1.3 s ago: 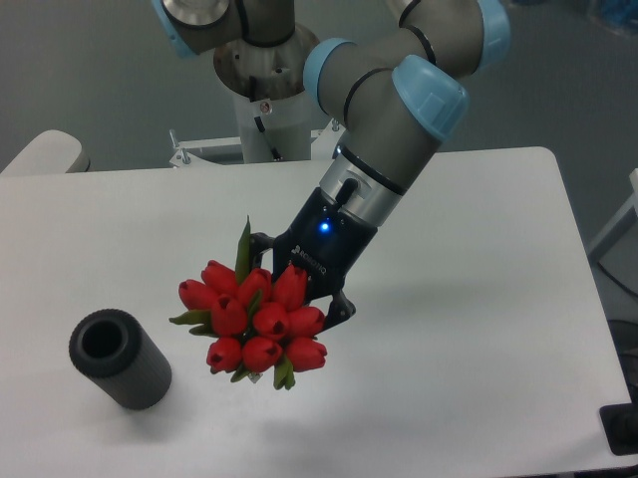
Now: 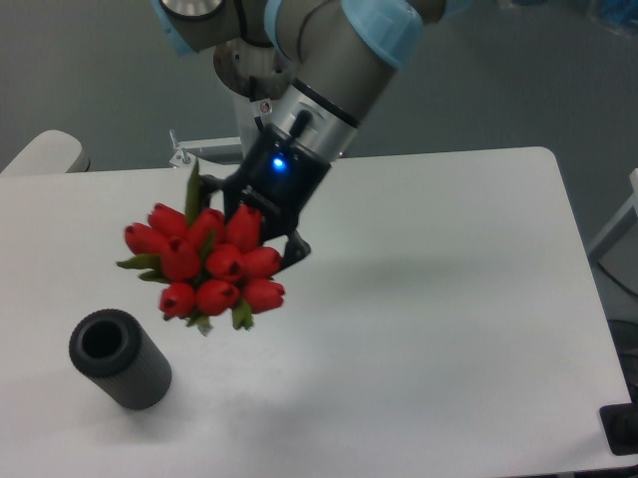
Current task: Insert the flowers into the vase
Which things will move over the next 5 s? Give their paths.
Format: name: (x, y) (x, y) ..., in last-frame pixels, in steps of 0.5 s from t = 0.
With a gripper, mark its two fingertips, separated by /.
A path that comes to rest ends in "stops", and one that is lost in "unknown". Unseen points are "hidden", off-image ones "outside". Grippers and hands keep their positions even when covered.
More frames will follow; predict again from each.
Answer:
red tulip bouquet: (204, 262) (127, 247) (92, 244) (67, 252) (42, 261) (41, 278) (56, 295) (70, 308) (88, 312) (72, 323) (62, 329)
gripper: (220, 299)/(193, 279) (135, 284)/(112, 265) (112, 284)/(90, 263) (81, 288)/(60, 266) (67, 297)/(48, 275) (64, 314)/(49, 293) (80, 323)/(66, 302) (93, 334)/(80, 313) (111, 334)/(98, 313) (130, 347)/(96, 293) (139, 348)/(104, 295)

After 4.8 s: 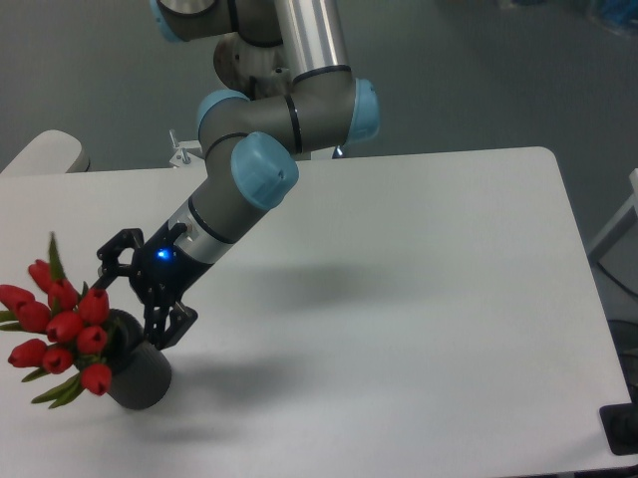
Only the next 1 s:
gripper: (131, 348)/(97, 294) (162, 346)/(124, 294) (300, 339)/(251, 301)

